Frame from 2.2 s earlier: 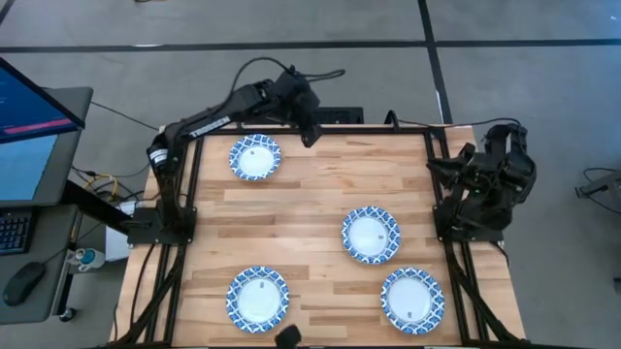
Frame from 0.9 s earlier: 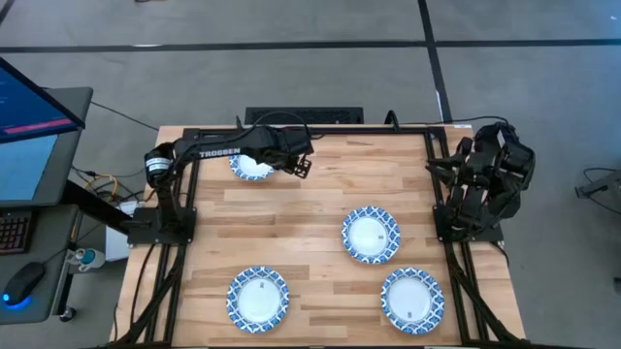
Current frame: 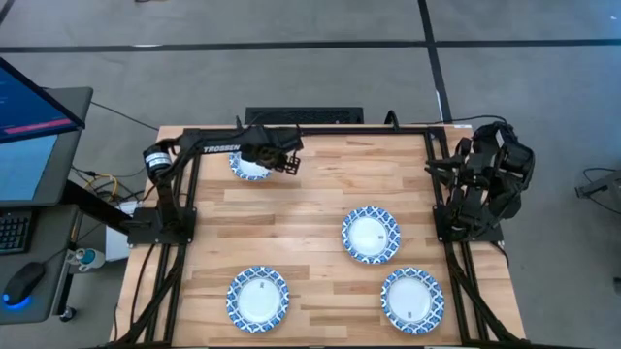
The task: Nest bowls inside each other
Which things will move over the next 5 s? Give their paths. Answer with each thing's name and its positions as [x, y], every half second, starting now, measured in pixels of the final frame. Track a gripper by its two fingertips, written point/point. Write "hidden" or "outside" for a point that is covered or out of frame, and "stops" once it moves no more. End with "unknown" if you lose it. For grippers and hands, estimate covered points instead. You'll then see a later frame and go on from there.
blue patterned paper bowl: [255, 157] [255, 157] [255, 157] [253, 156] [259, 155] [276, 151] [299, 159] [328, 186] [345, 208] [352, 213] [359, 217]
robot's left gripper: [271, 163]/[278, 165] [273, 163]/[279, 165] [273, 165]/[279, 167] [273, 163]/[277, 164] [279, 169]/[280, 169] [289, 168]/[289, 168] [315, 171]/[315, 171] [340, 207]/[340, 207] [365, 227]/[365, 227] [370, 248]/[370, 248] [370, 242]/[370, 242]
robot's right gripper: [425, 169]/[426, 162] [425, 169]/[426, 162] [425, 169]/[426, 162] [425, 169]/[426, 162] [425, 169]/[426, 162] [425, 169]/[426, 162] [425, 169]/[426, 162] [425, 169]/[426, 162] [423, 184]/[423, 176] [424, 176]/[424, 169] [428, 161]/[430, 154]

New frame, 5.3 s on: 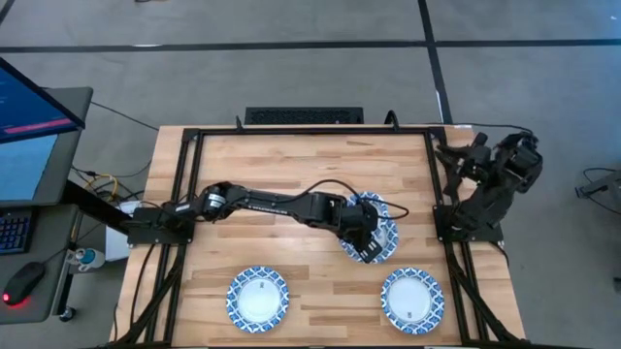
robot's left gripper: [369, 240]/[369, 240] [367, 242]/[367, 242] [369, 250]/[369, 250] [374, 246]/[377, 248] [386, 231]/[390, 235] [387, 206]/[390, 209] [380, 206]/[383, 209] [380, 207]/[383, 209] [378, 187]/[381, 191] [364, 185]/[366, 189] [324, 192]/[327, 195]
robot's right gripper: [433, 151]/[437, 146] [446, 139]/[451, 133] [446, 135]/[451, 129] [447, 133]/[452, 127] [448, 134]/[453, 128] [452, 140]/[454, 132] [460, 123]/[464, 116] [489, 118]/[496, 112] [490, 156]/[493, 148] [478, 189]/[478, 180] [475, 194]/[474, 186]

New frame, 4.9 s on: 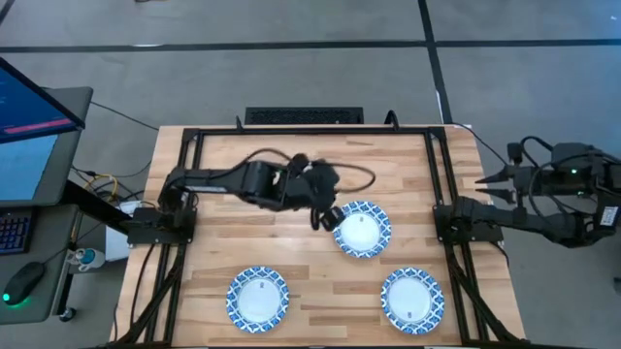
blue patterned paper bowl: [257, 300] [257, 300] [257, 300] [257, 300] [257, 300] [257, 300] [257, 300] [257, 304] [256, 309] stops
robot's left gripper: [334, 187]/[337, 191] [301, 200]/[304, 204] [274, 193]/[277, 196] [303, 224]/[306, 226] [277, 261]/[279, 264] [249, 273]/[251, 276] [251, 271]/[253, 275] [257, 266]/[258, 270] [255, 275]/[257, 278] [254, 275]/[255, 279] [255, 279]/[257, 283]
robot's right gripper: [474, 191]/[474, 183] [474, 194]/[473, 186] [474, 195]/[473, 187] [473, 191]/[473, 183] [461, 199]/[461, 192] stops

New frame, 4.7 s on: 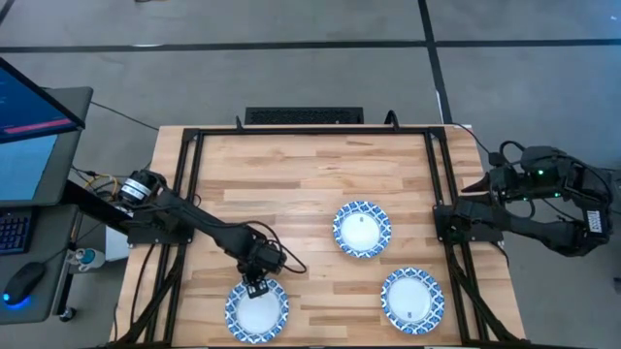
robot's left gripper: [252, 275]/[253, 279] [259, 279]/[261, 285] [261, 278]/[264, 284] [260, 279]/[262, 285] [261, 275]/[264, 281] [258, 280]/[260, 286] [256, 281]/[259, 287] [240, 296]/[243, 302] [242, 290]/[247, 295] [242, 293]/[247, 298] [237, 289]/[241, 295]

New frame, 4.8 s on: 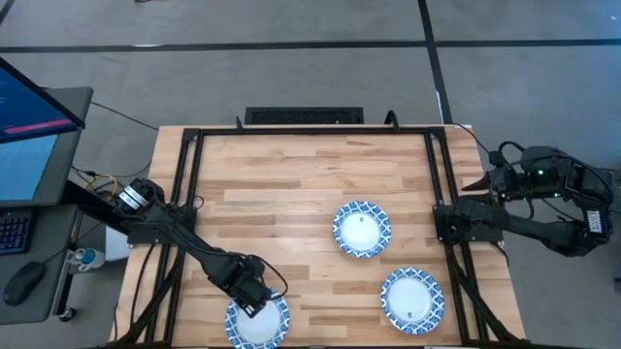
blue patterned paper bowl: [257, 319] [257, 319] [258, 319] [279, 312] [317, 271] [359, 220] [370, 225] [366, 231] stops
robot's left gripper: [239, 291]/[243, 297] [239, 289]/[243, 295] [241, 291]/[246, 296] [245, 292]/[245, 293] [303, 261]/[303, 261] [328, 198]/[328, 198] [352, 216]/[352, 216] [343, 215]/[343, 215] [344, 208]/[347, 210] [349, 204]/[355, 207] [374, 203]/[378, 209]

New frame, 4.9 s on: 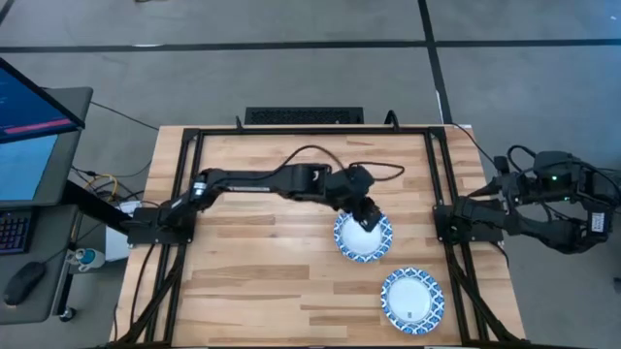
robot's left gripper: [373, 204]/[377, 209] [377, 215]/[380, 223] [370, 220]/[373, 227] [370, 207]/[374, 214] [371, 199]/[375, 206] [371, 199]/[375, 206] [372, 197]/[376, 204] [372, 196]/[376, 202] [373, 199]/[377, 206] [374, 203]/[378, 209] [373, 204]/[377, 211]
robot's right gripper: [468, 204]/[467, 197] [452, 214]/[451, 207] [453, 232]/[450, 227] [443, 218]/[441, 211] [417, 185]/[417, 178] [412, 210]/[409, 203] [407, 221]/[404, 214] [410, 246]/[405, 239] [414, 252]/[409, 245] [413, 272]/[408, 266] [410, 273]/[405, 267]

